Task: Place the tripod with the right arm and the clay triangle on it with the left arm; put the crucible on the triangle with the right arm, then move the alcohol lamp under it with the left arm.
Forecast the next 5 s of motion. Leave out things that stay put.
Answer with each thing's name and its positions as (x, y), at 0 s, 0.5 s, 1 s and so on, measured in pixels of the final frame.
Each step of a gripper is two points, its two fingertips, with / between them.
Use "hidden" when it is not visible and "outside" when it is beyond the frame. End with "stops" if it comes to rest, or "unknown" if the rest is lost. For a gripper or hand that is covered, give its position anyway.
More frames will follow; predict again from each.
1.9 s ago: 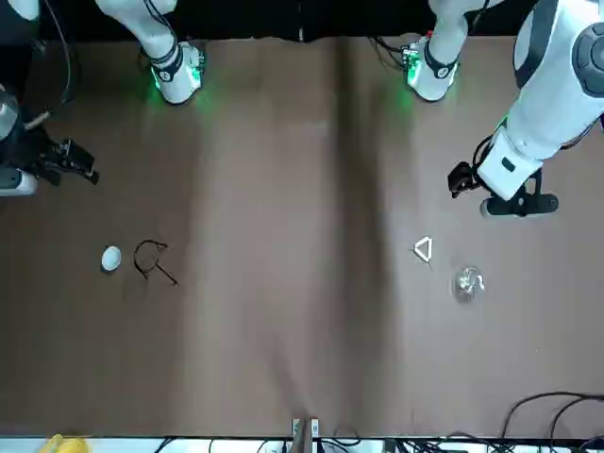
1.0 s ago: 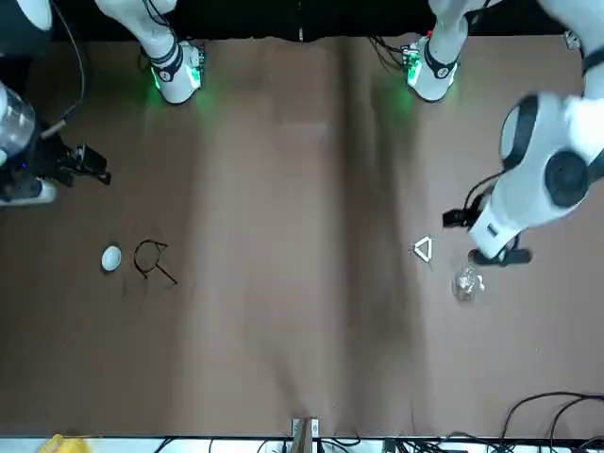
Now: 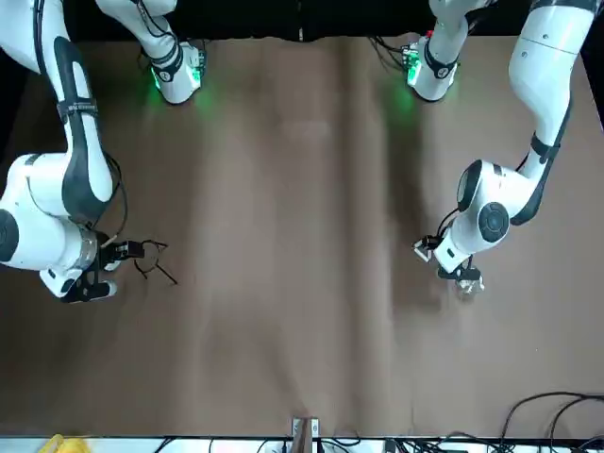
black metal tripod: (153, 260) (153, 260) (153, 260) (153, 261) (154, 263) (167, 267) (204, 262) (267, 240) (306, 240) (311, 241) (314, 242)
white clay triangle: (424, 249) (424, 249) (424, 249) (426, 251) (430, 261) (424, 259) (410, 252) (392, 244) (385, 244) (379, 242) (374, 241)
left gripper: (143, 257)/(143, 247) (144, 264)/(143, 254) (146, 267)/(145, 258) (145, 264)/(145, 258) (143, 264)/(143, 258) (158, 264)/(158, 259) (199, 259)/(199, 253) (267, 235)/(267, 229) (307, 230)/(307, 224) (314, 228)/(315, 222) (323, 230)/(323, 221)
right gripper: (422, 248)/(422, 240) (422, 249)/(422, 241) (422, 250)/(422, 242) (423, 248)/(423, 242) (427, 253)/(427, 248) (422, 251)/(421, 244) (407, 247)/(406, 239) (388, 239)/(386, 230) (384, 238)/(382, 230) (376, 236)/(375, 228) (370, 235)/(368, 227)

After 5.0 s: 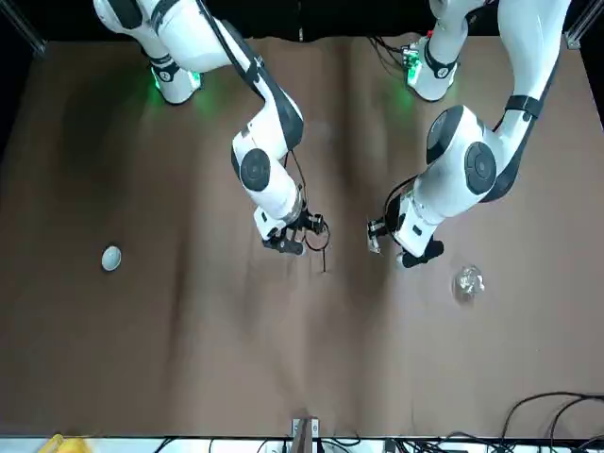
white clay triangle: (374, 241) (348, 226) (315, 224) (310, 222) (309, 226) (311, 230) (313, 231) stops
white crucible: (111, 259) (111, 259) hidden (111, 259) (111, 259) (111, 259) (112, 258) (113, 257) (114, 256) (118, 255) (132, 247)
left gripper: (323, 230)/(323, 221) (288, 251)/(289, 241) (188, 261)/(188, 254) (135, 266)/(135, 258) (120, 270)/(119, 262) (107, 265)/(106, 257) (103, 261)/(101, 253) (106, 259)/(105, 253) (109, 258)/(109, 252) (113, 257)/(112, 251) (127, 250)/(126, 244)
right gripper: (370, 235)/(368, 227) (345, 220)/(343, 212) (311, 216)/(310, 209) (306, 214)/(305, 206) (307, 219)/(306, 212) (311, 224)/(309, 216) (313, 225)/(311, 217) (314, 226)/(312, 218) (314, 226)/(312, 218) (329, 246)/(328, 237) (384, 251)/(384, 242)

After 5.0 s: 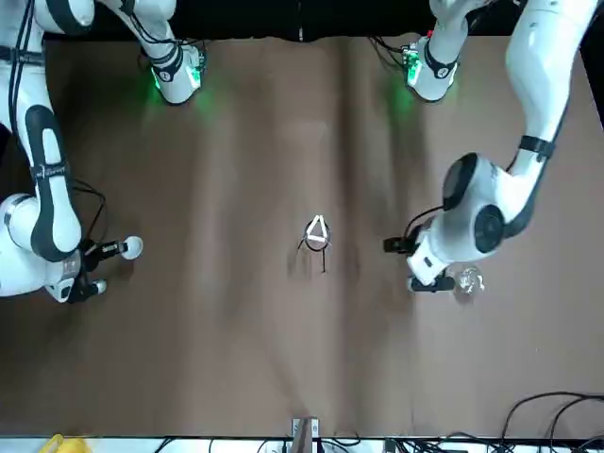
white crucible: (132, 247) (205, 226) (284, 221) (307, 223) (314, 226) stops
glass alcohol lamp: (468, 283) (468, 283) (468, 283) (468, 283) (468, 283) (468, 283) (468, 283) (468, 283) (468, 283) (468, 283) (442, 279)
left gripper: (127, 250)/(126, 244) (199, 227)/(198, 221) (277, 225)/(279, 214) (299, 226)/(302, 216) (306, 229)/(309, 219) (309, 229)/(312, 219) (310, 228)/(313, 219) (311, 228)/(314, 218) (312, 227)/(315, 218) (315, 231)/(318, 223) (269, 231)/(271, 223)
right gripper: (384, 251)/(384, 242) (434, 242)/(439, 232) (470, 242)/(493, 261) (493, 251)/(511, 281) (503, 256)/(517, 291) (505, 259)/(518, 294) (498, 262)/(509, 297) (483, 264)/(495, 300) (474, 263)/(483, 299) (461, 266)/(471, 301) (433, 263)/(440, 298)

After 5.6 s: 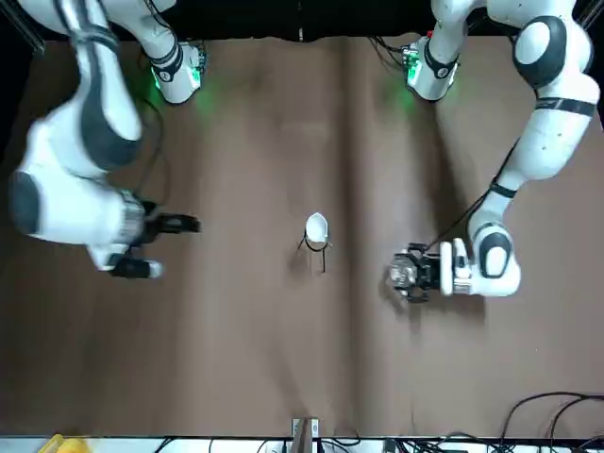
glass alcohol lamp: (403, 274) (372, 264) (342, 255) (337, 255) (335, 256) (334, 258) (334, 258) (334, 258) (334, 258) (333, 257) (328, 254)
left gripper: (199, 230)/(199, 222) (161, 206)/(160, 198) (122, 182)/(121, 174) (113, 178)/(112, 169) (107, 176)/(107, 168) (102, 174)/(102, 166) (99, 176)/(99, 168) (93, 176)/(93, 168) stops
right gripper: (395, 257)/(398, 293) (367, 248)/(367, 283) (338, 239)/(336, 272) (333, 239)/(331, 272) (332, 240)/(330, 274) (330, 241)/(329, 275) (340, 243)/(337, 279) (351, 249)/(349, 285) (346, 251)/(345, 279) (345, 250)/(343, 275) (340, 243)/(337, 266)

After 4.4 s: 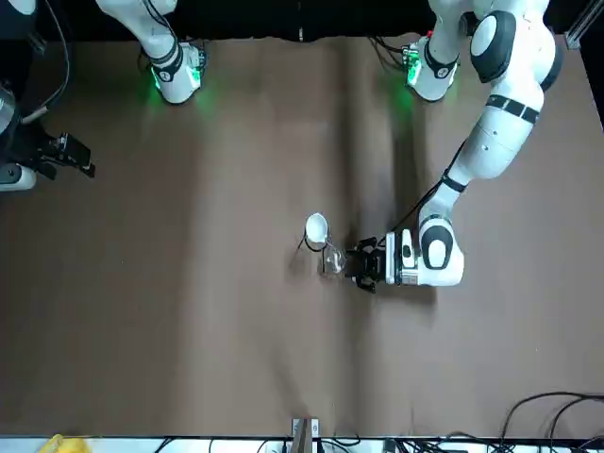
glass alcohol lamp: (334, 258) (330, 255) (323, 252) (317, 248) stops
right gripper: (345, 251)/(344, 277) (341, 244)/(338, 268) (335, 238)/(331, 261) (330, 232)/(326, 256) (354, 237)/(353, 268) (378, 241)/(381, 279) (402, 243)/(407, 284) (429, 226)/(431, 238) (455, 208)/(454, 197) (468, 195)/(465, 184) (470, 195)/(467, 185)

